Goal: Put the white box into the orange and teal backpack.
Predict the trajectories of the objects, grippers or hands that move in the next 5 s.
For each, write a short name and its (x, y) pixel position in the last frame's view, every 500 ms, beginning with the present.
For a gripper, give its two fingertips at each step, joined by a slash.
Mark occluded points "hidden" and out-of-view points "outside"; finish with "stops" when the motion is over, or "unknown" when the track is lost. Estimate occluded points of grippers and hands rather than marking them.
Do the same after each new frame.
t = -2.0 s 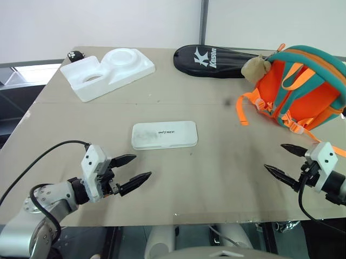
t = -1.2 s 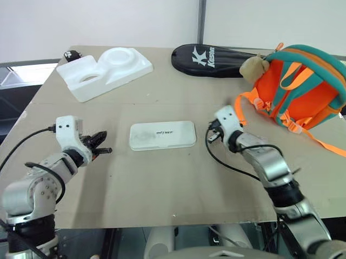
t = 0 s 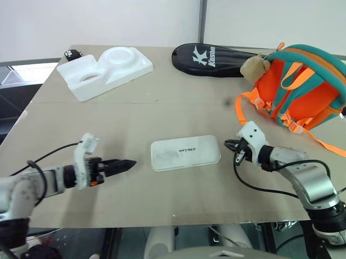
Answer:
white flat box: (185, 153) (181, 153) (174, 146) (177, 132) (173, 128) (146, 113) (110, 106) (124, 102) (134, 113) (148, 113) (170, 110)
orange and teal backpack: (301, 87) (301, 87) (301, 87) (301, 87) (302, 84) (272, 84) (226, 102) (222, 105) (226, 103) (232, 103) (239, 104)
tan plush zipper charm: (255, 70) (255, 70) (255, 70) (255, 70) (256, 65) (232, 55) (178, 112) (170, 129) (196, 143) (197, 133) (200, 129)
left gripper: (136, 162)/(125, 162) (162, 152)/(154, 154) (169, 148)/(163, 150) (172, 135)/(167, 137) (169, 131)/(165, 133) (146, 115)/(142, 119) (112, 111)/(110, 115) (123, 110)/(119, 112) (130, 122)/(125, 122) (143, 123)/(139, 121) (163, 121)/(159, 114)
right gripper: (224, 143)/(225, 141) (213, 144)/(214, 142) (226, 131)/(228, 129) (277, 103)/(282, 104) (281, 85)/(286, 80) (239, 62)/(242, 60) (216, 101)/(219, 100) (220, 108)/(222, 107) (224, 103)/(226, 102) (227, 106)/(230, 104) (222, 110)/(224, 108)

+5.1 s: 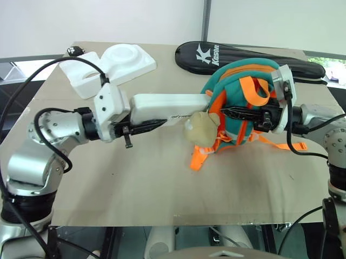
white flat box: (175, 110) (185, 111) (197, 112) (199, 108) (202, 105) (204, 99) (221, 111) (231, 115) hidden hidden hidden
orange and teal backpack: (241, 105) (244, 108) (255, 110) (258, 111) (264, 114) (270, 117) (262, 112) (250, 110) (239, 113) (233, 112) (233, 111)
tan plush zipper charm: (202, 129) (196, 130) (204, 130) (218, 126) (228, 126) (237, 127) (223, 129) (205, 129) (196, 113) (206, 110) (211, 112)
left gripper: (167, 120)/(163, 112) (172, 123)/(170, 112) (182, 122)/(179, 114) (185, 114)/(180, 112) (188, 108)/(182, 110) (189, 103)/(184, 104) (210, 120)/(206, 114) (223, 124)/(220, 115) (213, 116)/(208, 111) (182, 103)/(173, 102) (206, 115)/(196, 113)
right gripper: (220, 111)/(223, 109) (209, 106)/(211, 104) (213, 107)/(216, 105) (229, 107)/(232, 106) (241, 112)/(244, 111) (252, 121)/(255, 120) (240, 111)/(243, 110) (224, 106)/(227, 105) (224, 103)/(227, 102) (223, 102)/(226, 101) (227, 100)/(230, 99)

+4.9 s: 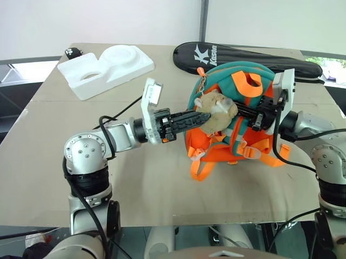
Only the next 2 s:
orange and teal backpack: (233, 112) (232, 106) (231, 101) (238, 98) (234, 96)
tan plush zipper charm: (216, 112) (192, 110) (171, 116) (182, 131) (170, 112)
left gripper: (211, 115)/(200, 113) (184, 112)/(178, 112) (161, 116)/(159, 118) (177, 130)/(175, 132) (160, 104)/(150, 101)
right gripper: (225, 104)/(228, 103) (235, 86)/(238, 85) (244, 71)/(247, 70) (252, 69)/(255, 67) (238, 85)/(244, 81)

